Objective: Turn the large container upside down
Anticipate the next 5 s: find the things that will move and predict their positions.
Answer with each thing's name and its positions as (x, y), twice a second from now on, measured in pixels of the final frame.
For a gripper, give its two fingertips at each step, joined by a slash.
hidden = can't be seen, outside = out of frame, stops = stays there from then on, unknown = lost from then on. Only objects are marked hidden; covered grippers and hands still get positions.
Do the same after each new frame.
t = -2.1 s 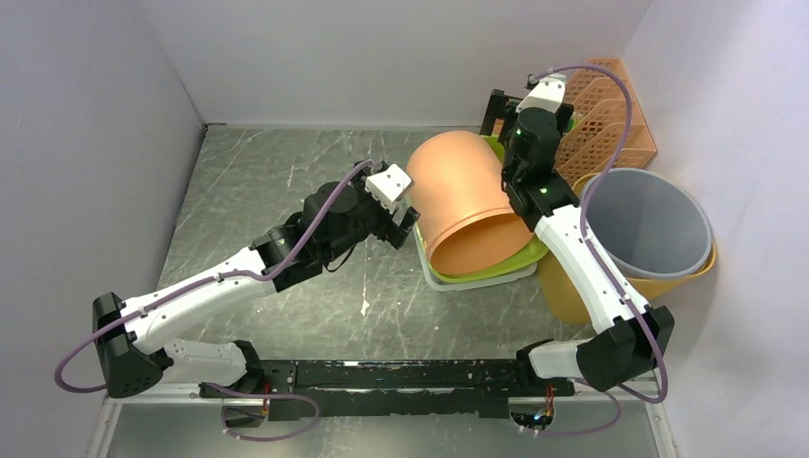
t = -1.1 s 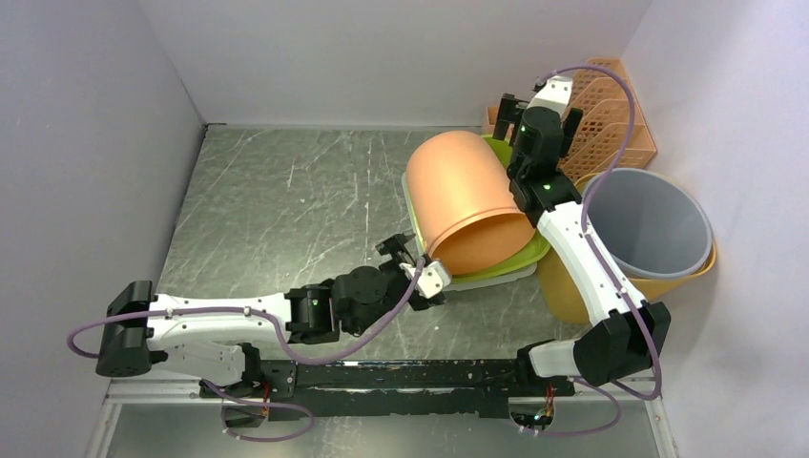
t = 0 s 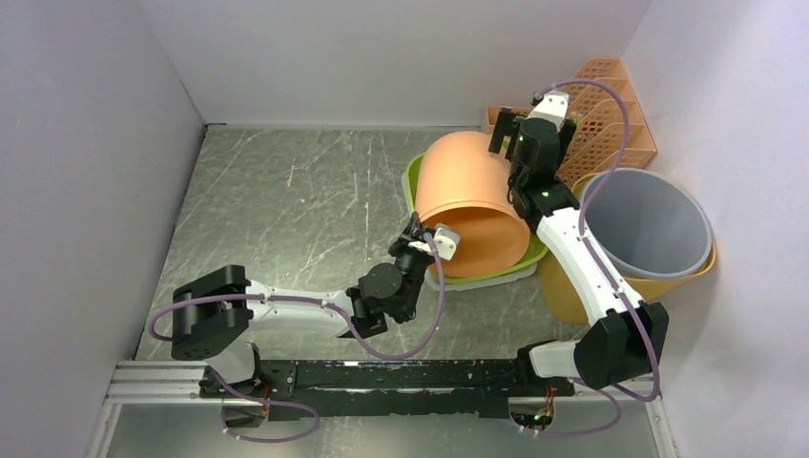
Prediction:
orange bucket: (471, 206) (454, 176) (399, 137) (354, 173) (350, 186) (347, 171) (345, 172) (344, 172) (338, 170) (306, 166) (321, 170)
robot's left gripper: (423, 213)/(423, 213) (405, 186)/(405, 186) (328, 129)/(328, 129) (287, 164)/(287, 164) (290, 178)/(293, 178) (279, 148)/(313, 150) (350, 150)/(375, 166) (363, 161)/(385, 179) (374, 180)/(376, 183) (353, 168)/(354, 169) (312, 153)/(313, 152)
robot's right gripper: (507, 129)/(549, 139) (540, 138)/(577, 159) (533, 142)/(570, 163) (518, 141)/(557, 155) (501, 148)/(541, 158) (500, 151)/(540, 160) (500, 152)/(539, 163) (499, 156)/(538, 166) (499, 158)/(538, 169) (498, 164)/(537, 174) (498, 166)/(536, 176)

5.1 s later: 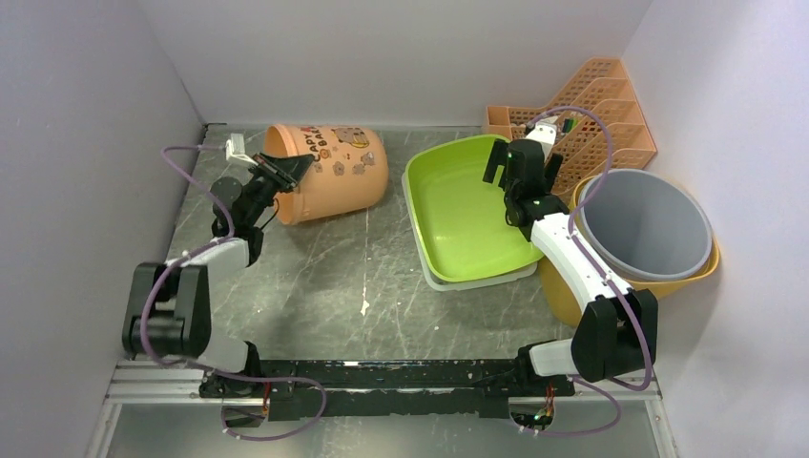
orange bucket: (326, 171) (339, 168) (329, 159) (298, 152) (299, 158) (301, 162) (301, 162) (301, 162) (294, 159) (286, 155) (283, 154)
robot's left gripper: (312, 157)/(312, 157) (310, 159)/(310, 159) (298, 148)/(298, 148) (256, 170)/(253, 165) (272, 212)/(266, 194) (243, 178)/(252, 162) (225, 130)/(253, 125) (271, 147)/(300, 152) (265, 154)/(295, 161) (270, 166)/(299, 173) (305, 187)/(329, 194)
robot's right gripper: (498, 165)/(536, 176) (498, 166)/(536, 176) (497, 167)/(535, 177) (494, 168)/(532, 178) (493, 168)/(531, 177) (490, 169)/(528, 177) (437, 158)/(477, 157) (373, 178)/(409, 164) (342, 177)/(374, 163) (309, 182)/(340, 165) (376, 134)/(418, 126)

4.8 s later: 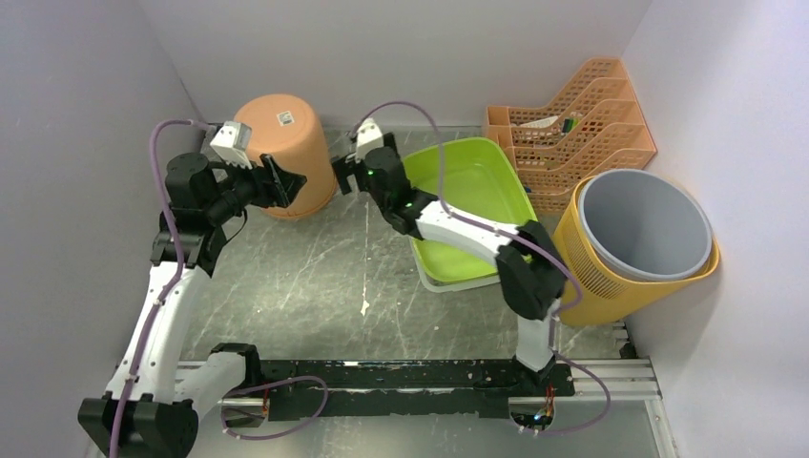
orange bucket: (284, 154) (282, 154) (281, 153) (267, 129) (258, 120) (257, 120) (255, 120) (210, 116) stops
robot's left gripper: (280, 173)/(306, 178) (329, 205)/(353, 212) (313, 201)/(342, 201) (267, 171)/(295, 161) (246, 193)/(271, 176) (324, 133)/(352, 135) (315, 138)/(343, 145) (267, 142)/(296, 145) (285, 136)/(316, 140) (320, 190)/(350, 193) (285, 195)/(321, 194)
robot's right gripper: (342, 167)/(378, 152) (422, 135)/(463, 135) (443, 146)/(483, 149) (444, 167)/(484, 168) (440, 179)/(478, 179) (439, 183)/(477, 182) (443, 180)/(480, 180) (439, 184)/(476, 184) (439, 184)/(476, 183) (405, 193)/(442, 181) (398, 216)/(423, 205)

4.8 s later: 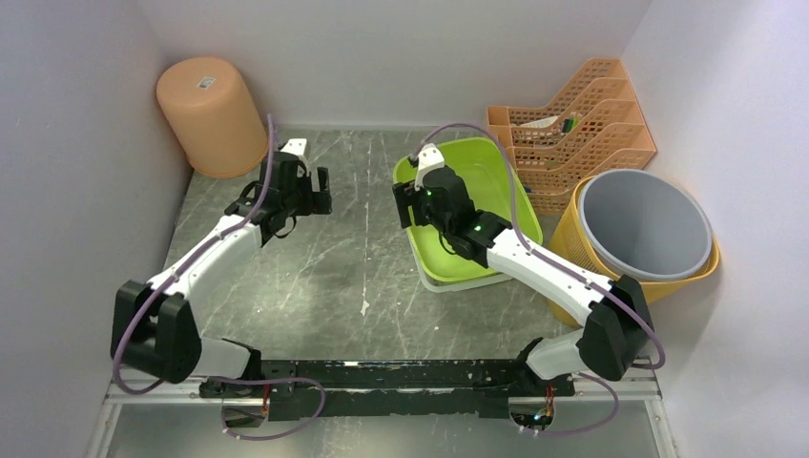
green plastic tub: (466, 210) (466, 210) (437, 189) (401, 174) (332, 187) (289, 208) (319, 185) (353, 162) (312, 181) (296, 186) (312, 189)
robot's left gripper: (297, 199)/(330, 199) (276, 194)/(313, 192) (261, 183)/(300, 182) (207, 152)/(254, 145) (163, 149)/(214, 139) (147, 146)/(199, 136) (157, 145)/(210, 135) (163, 144)/(215, 135) (168, 137)/(220, 129) stops
robot's right gripper: (399, 205)/(426, 194) (401, 224)/(417, 217) (412, 217)/(414, 216) (369, 174)/(372, 173) (309, 199)/(311, 198) (259, 217)/(261, 216) (307, 193)/(308, 192) (359, 154)/(360, 154) (332, 164)/(332, 164) (298, 182)/(297, 183) (351, 162)/(352, 163)

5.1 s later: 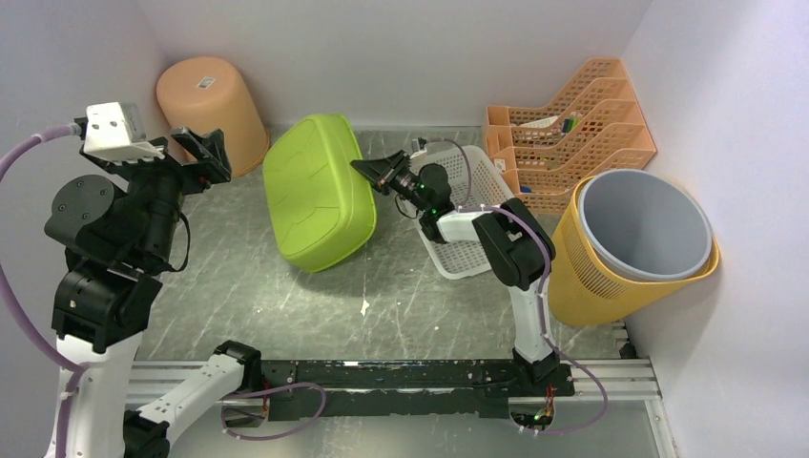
green plastic tub: (319, 191) (319, 202) (272, 227) (268, 228) (261, 228) (229, 241) stops
robot's left gripper: (168, 135)/(221, 128) (172, 137)/(224, 130) (182, 138)/(233, 132) (190, 136)/(240, 131) (200, 136)/(249, 133) (202, 139)/(251, 137) (207, 142)/(256, 140) (220, 145)/(266, 144) (226, 147)/(272, 146) (229, 147)/(274, 147) (233, 149)/(278, 149)
robot's right gripper: (352, 166)/(352, 167) (354, 174)/(355, 175) (354, 212)/(363, 214) (336, 209)/(348, 208) (323, 221)/(336, 217) (267, 255)/(278, 247) (340, 221)/(356, 212) (398, 194)/(424, 185) (428, 222)/(450, 215) (428, 212)/(453, 205) (413, 245)/(435, 235)

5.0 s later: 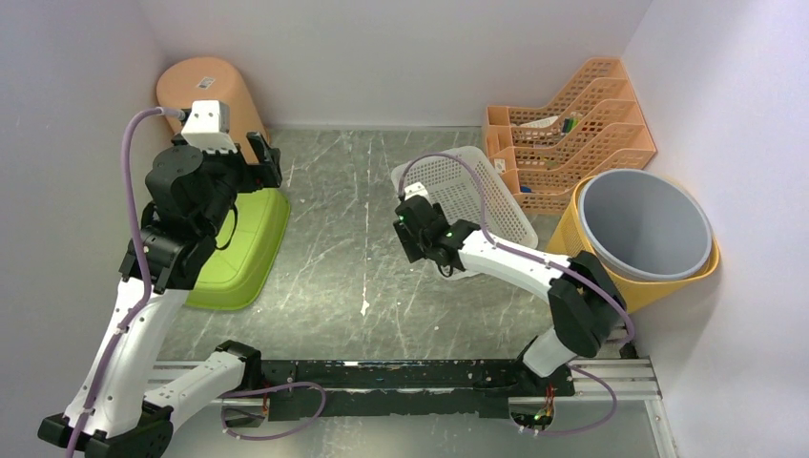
white perforated basket: (464, 211) (448, 206) (359, 181) (306, 172) (323, 183) (343, 192) (350, 194) (354, 203) (347, 197) (339, 190) (332, 186)
robot's left gripper: (233, 149)/(278, 149) (234, 151)/(279, 151) (222, 139)/(268, 138) (209, 131)/(258, 131) (212, 132)/(261, 133) (212, 132)/(261, 133) (219, 138)/(267, 138) (222, 139)/(269, 140) (224, 138)/(271, 139) stops
robot's right gripper: (415, 247)/(436, 237) (426, 250)/(430, 248) (352, 208)/(356, 207) (310, 198)/(311, 198) (339, 193)/(339, 194) (374, 195)/(375, 200) (385, 196)/(390, 202) (399, 214)/(407, 219) (414, 228)/(425, 230) (391, 238)/(402, 238) (378, 210)/(390, 210)

